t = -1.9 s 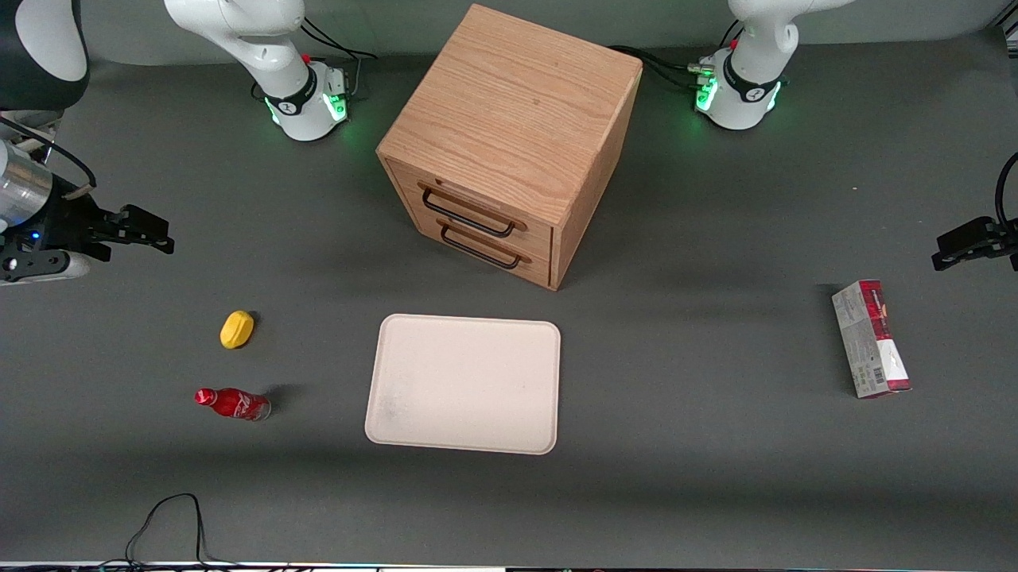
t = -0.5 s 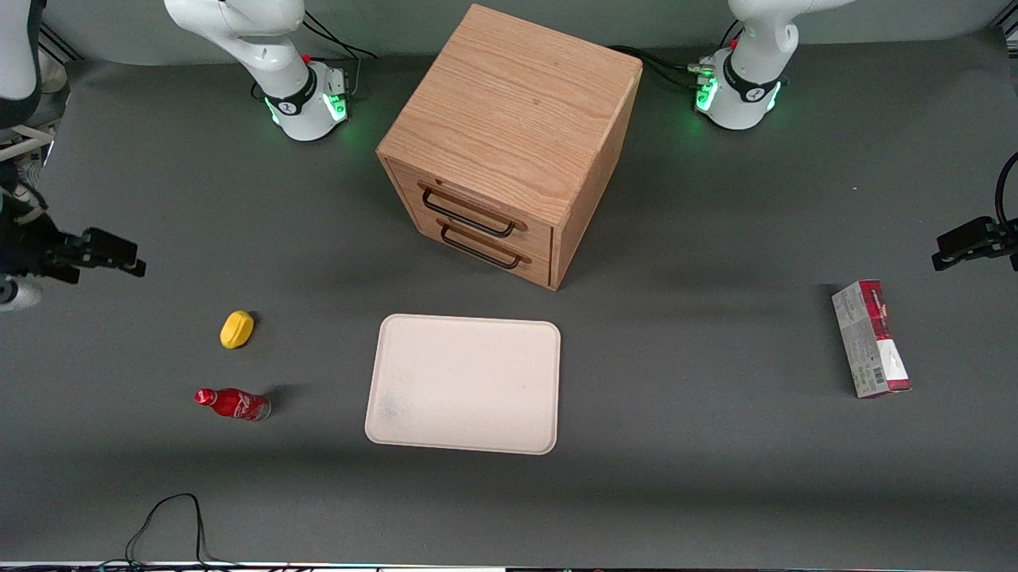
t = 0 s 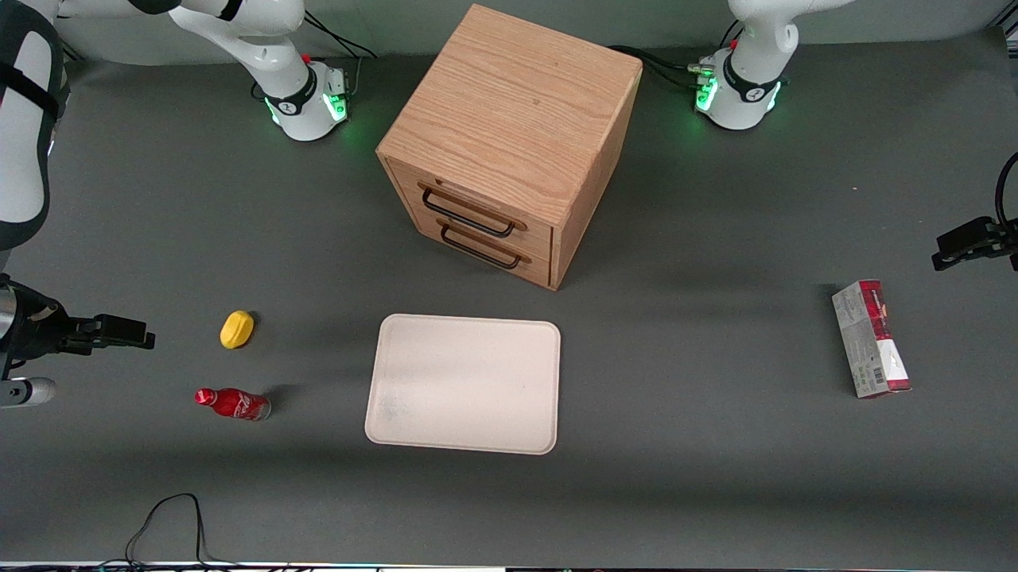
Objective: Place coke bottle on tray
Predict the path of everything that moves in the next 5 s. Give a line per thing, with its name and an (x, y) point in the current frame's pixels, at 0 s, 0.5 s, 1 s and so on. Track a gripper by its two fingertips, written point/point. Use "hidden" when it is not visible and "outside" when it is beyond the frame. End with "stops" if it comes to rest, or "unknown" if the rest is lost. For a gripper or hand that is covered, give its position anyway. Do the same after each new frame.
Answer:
red coke bottle: (237, 404) (237, 404) (237, 404) (237, 404) (237, 404) (237, 404) (237, 404) (226, 397) (191, 374) (178, 357) (223, 363)
gripper: (94, 348)/(151, 343) (124, 364)/(176, 360) (168, 385)/(216, 382) (186, 395)/(231, 393) (187, 398)/(233, 395) (193, 398)/(230, 395) (206, 399)/(221, 397) (201, 396)/(216, 395) (160, 376)/(178, 374) (125, 349)/(144, 348) (179, 354)/(198, 354)

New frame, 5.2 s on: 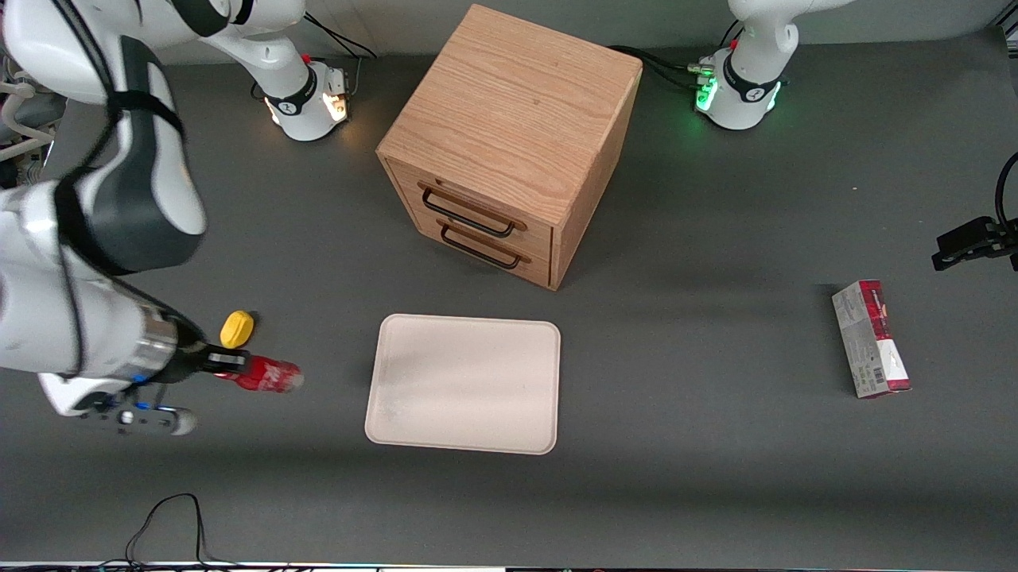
red coke bottle: (262, 373) (326, 399) (360, 397) (374, 399) (379, 403) stops
gripper: (231, 368)/(250, 370) (295, 389)/(312, 392) (332, 388)/(349, 391) (348, 393)/(365, 397) (361, 400)/(377, 404) (352, 400)/(382, 407) (342, 397)/(389, 408) (333, 399)/(381, 411) (222, 366)/(277, 371) (138, 293)/(193, 292) (145, 277)/(201, 274)

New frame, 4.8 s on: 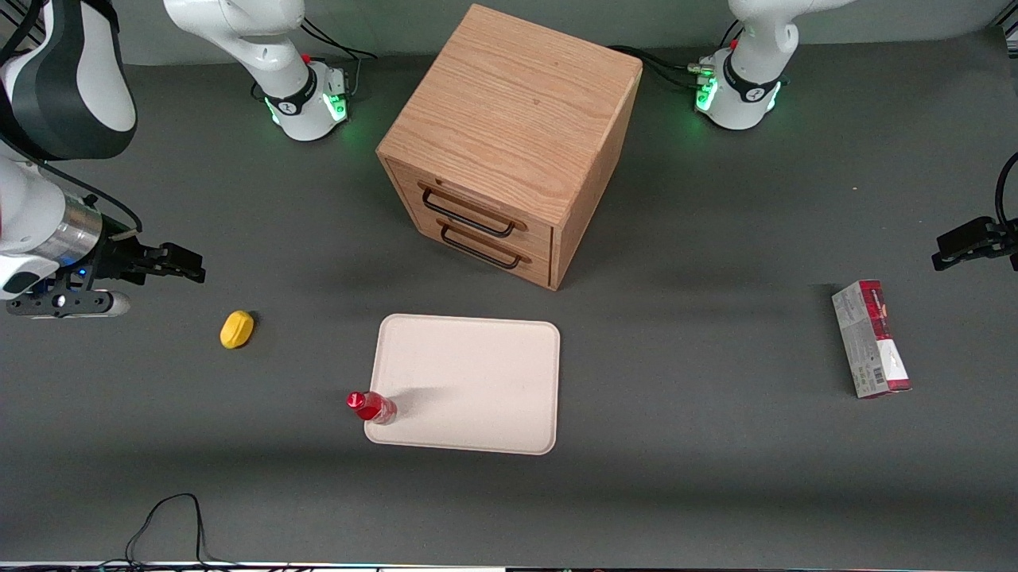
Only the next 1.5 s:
gripper: (145, 280)/(200, 278) (124, 262)/(182, 259) (109, 260)/(168, 253) (102, 263)/(161, 257)

